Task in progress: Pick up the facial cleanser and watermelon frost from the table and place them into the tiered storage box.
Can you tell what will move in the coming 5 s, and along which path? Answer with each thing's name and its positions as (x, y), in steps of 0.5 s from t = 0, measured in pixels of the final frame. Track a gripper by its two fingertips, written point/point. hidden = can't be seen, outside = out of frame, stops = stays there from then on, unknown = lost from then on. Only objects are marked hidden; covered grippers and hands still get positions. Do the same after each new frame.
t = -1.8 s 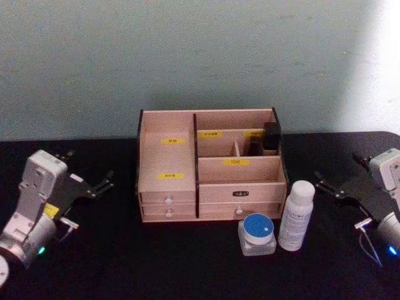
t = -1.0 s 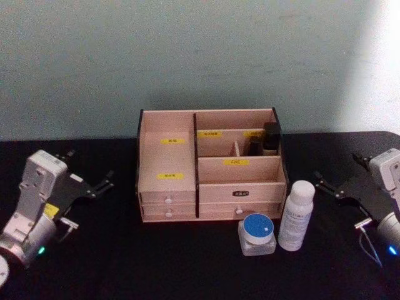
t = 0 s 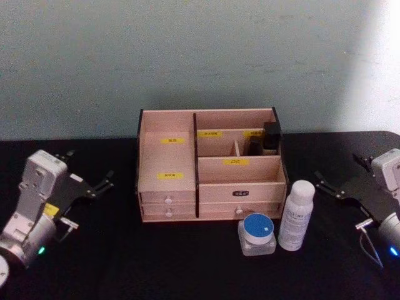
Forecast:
white spray bottle: (296, 216) (296, 216) (296, 216) (296, 216) (296, 216) (296, 216) (295, 216) (295, 216) (296, 215) (302, 192) (288, 153)
robot's right gripper: (319, 172)/(356, 153) (325, 191)/(361, 171) (324, 221)/(357, 199) (305, 224)/(335, 203) (288, 220)/(317, 199) (280, 216)/(309, 195) (280, 216)/(308, 196) (285, 211)/(303, 199) (286, 211)/(304, 198) (296, 189)/(313, 175) (280, 146)/(298, 133)

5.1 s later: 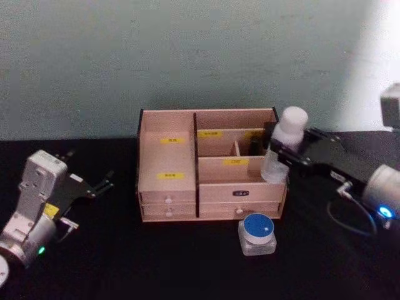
white spray bottle: (284, 145) (259, 121) (238, 115) (231, 118) (227, 121) (225, 129) (225, 138) (225, 142) stops
robot's right gripper: (274, 138)/(292, 125) (250, 111)/(268, 100) (228, 108)/(245, 98) (222, 110)/(239, 100) (218, 114)/(234, 105) (216, 122)/(232, 113) (216, 132)/(232, 122) (216, 137)/(232, 127) (214, 139)/(235, 127) (212, 142)/(238, 125) (220, 135)/(248, 117)

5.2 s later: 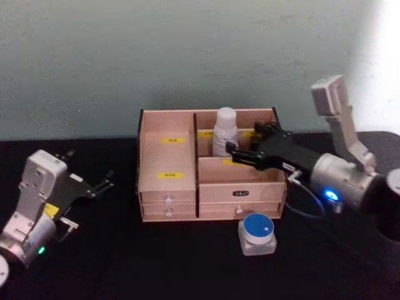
clear jar with blue lid: (257, 235) (257, 235) (257, 235) (257, 235) (257, 235) (257, 235) (256, 235) (255, 236) (255, 232) (252, 211) (239, 174)
robot's right gripper: (230, 143)/(258, 124) (251, 198)/(277, 173) (255, 229)/(280, 202) (252, 236)/(275, 208) (249, 238)/(272, 210) (246, 240)/(269, 212) (246, 241)/(269, 213) (249, 236)/(265, 216) (250, 234)/(266, 215) (249, 210)/(266, 191) (234, 173)/(251, 153)

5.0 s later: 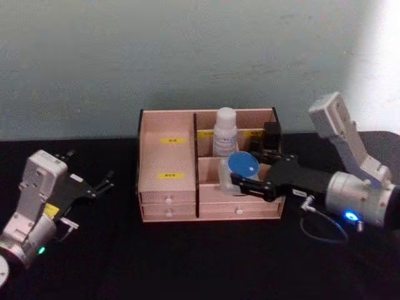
clear jar with blue lid: (239, 174) (212, 153) (186, 141) (175, 134) (172, 139) (173, 143) (173, 144) stops
robot's right gripper: (234, 173)/(251, 153) (206, 152)/(224, 133) (181, 139)/(199, 121) (166, 132)/(183, 114) (165, 138)/(182, 122) (165, 142)/(181, 126) (165, 143)/(182, 126) (162, 146)/(186, 123) (163, 140)/(187, 117) (187, 110)/(215, 89) (251, 86)/(286, 69)

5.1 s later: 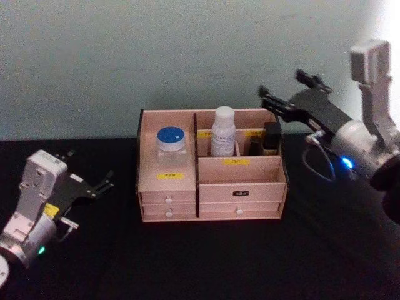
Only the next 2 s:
robot's right gripper: (265, 87)/(302, 71) (308, 109)/(347, 101) (302, 140)/(340, 133) stops

